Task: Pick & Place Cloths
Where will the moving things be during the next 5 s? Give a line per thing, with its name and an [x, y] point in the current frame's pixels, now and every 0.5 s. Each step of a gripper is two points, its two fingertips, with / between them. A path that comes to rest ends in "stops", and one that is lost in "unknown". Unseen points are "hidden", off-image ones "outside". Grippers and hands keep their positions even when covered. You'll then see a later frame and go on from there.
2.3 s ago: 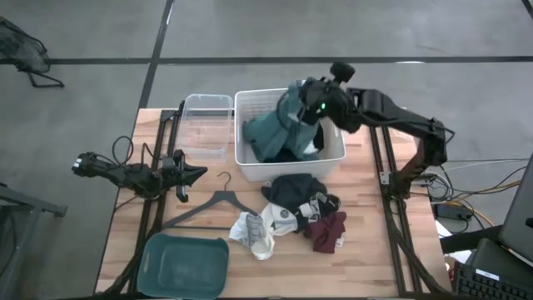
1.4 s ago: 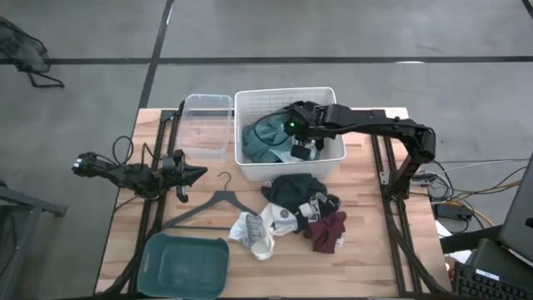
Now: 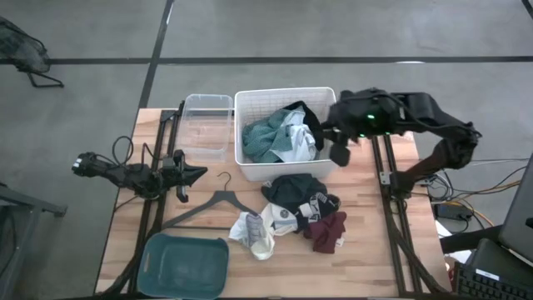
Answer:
robot's left gripper: [207, 170]/[207, 170] [207, 170]/[207, 170] [207, 170]/[207, 170] [207, 170]/[207, 170] [207, 170]/[207, 170] [207, 170]/[207, 170] [207, 170]/[207, 170] [207, 170]/[207, 170] [207, 170]/[207, 170] [207, 170]/[207, 170] [198, 163]/[198, 163]
robot's right gripper: [317, 134]/[318, 130] [333, 153]/[333, 153] [338, 165]/[338, 165] [339, 173]/[339, 173] [345, 178]/[345, 178] [340, 176]/[340, 176] [345, 169]/[345, 169] [349, 166]/[349, 166] stops

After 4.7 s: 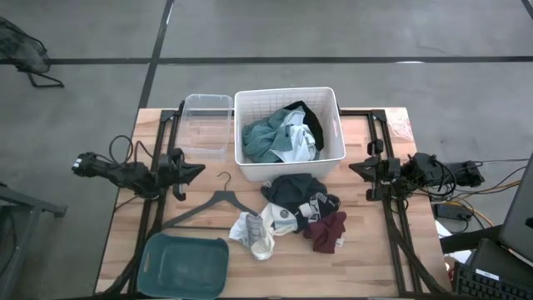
gray and purple sock: [254, 229] [254, 229] [254, 229] [254, 229] hidden hidden hidden hidden hidden hidden [218, 146]
robot's left gripper: [205, 167]/[205, 167] [197, 169]/[197, 169] [231, 197]/[231, 198] [252, 219]/[251, 226] [259, 222]/[258, 237] [260, 221]/[259, 235] [257, 223]/[257, 228] [255, 223]/[255, 223] [245, 212]/[245, 212] [227, 189]/[227, 189] [221, 147]/[221, 147]

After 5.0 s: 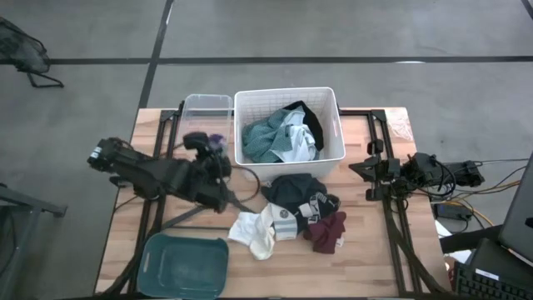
gray and purple sock: [218, 146] [196, 108] [200, 105] hidden [210, 139] stops
robot's left gripper: [221, 147]/[221, 147] [202, 110]/[202, 110] [195, 105]/[195, 106] [198, 113]/[198, 113] [198, 111]/[203, 117] [216, 118]/[221, 125] [256, 175]/[257, 185] [271, 204]/[270, 213] [276, 209]/[274, 217] [279, 206]/[277, 213] [279, 213]/[279, 214]

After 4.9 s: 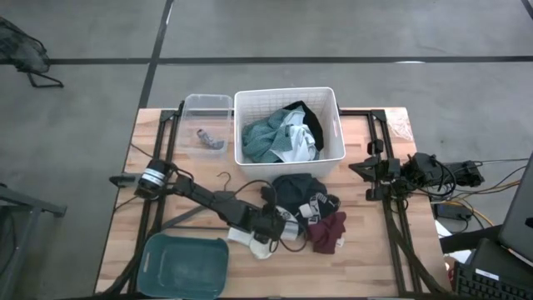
cream sock with round logo: [274, 230] [273, 229] [254, 216] [223, 175] [197, 124] [196, 112] [202, 115] [208, 127] [210, 137] stops
robot's left gripper: [280, 213]/[280, 213] [271, 211]/[271, 212] [245, 193]/[245, 194] [212, 155]/[212, 156] [178, 110]/[179, 111] [175, 93]/[176, 94] [188, 101]/[189, 101] [201, 112]/[203, 114] [201, 110]/[209, 118] [226, 151]/[230, 162] [245, 199]/[244, 211]

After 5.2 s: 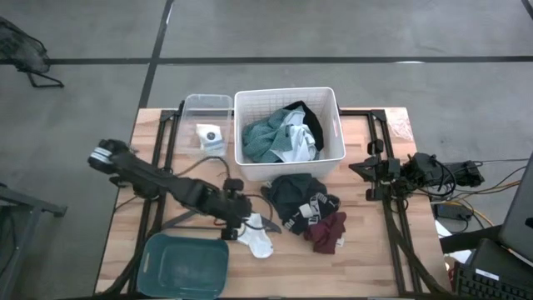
plain white sock: [250, 233] [250, 233] [250, 234] [251, 234] [247, 228] [244, 221] [231, 193] [211, 146] [197, 115] [200, 119] [208, 129]
robot's left gripper: [249, 207]/[248, 219] [251, 213]/[251, 224] [251, 216]/[250, 226] [251, 221]/[250, 222] [245, 217]/[245, 218] [231, 203]/[231, 203] [224, 187]/[224, 187] [203, 132]/[203, 132] [188, 99]/[189, 99] [184, 101]/[185, 101] [196, 110]/[200, 115]

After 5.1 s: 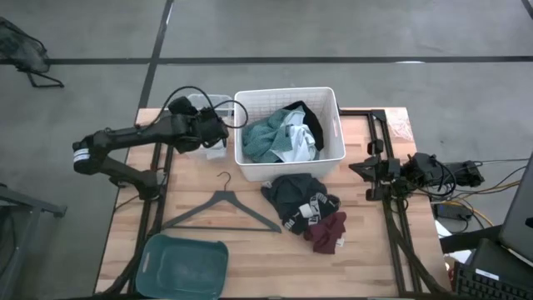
robot's left gripper: [195, 108]/[201, 115] [219, 121]/[226, 130] [258, 168]/[261, 179] [268, 190]/[269, 202] [255, 213]/[253, 225] [232, 202]/[231, 214] [218, 202]/[215, 213] stops
robot's right gripper: [349, 166]/[349, 166] [349, 166]/[349, 166] [349, 166]/[349, 166] [349, 166]/[349, 166] [349, 166]/[349, 166] [352, 162]/[352, 162] [331, 188]/[331, 188] [315, 214]/[315, 214] [317, 236]/[317, 227] [315, 241]/[315, 230] [309, 233]/[309, 233]

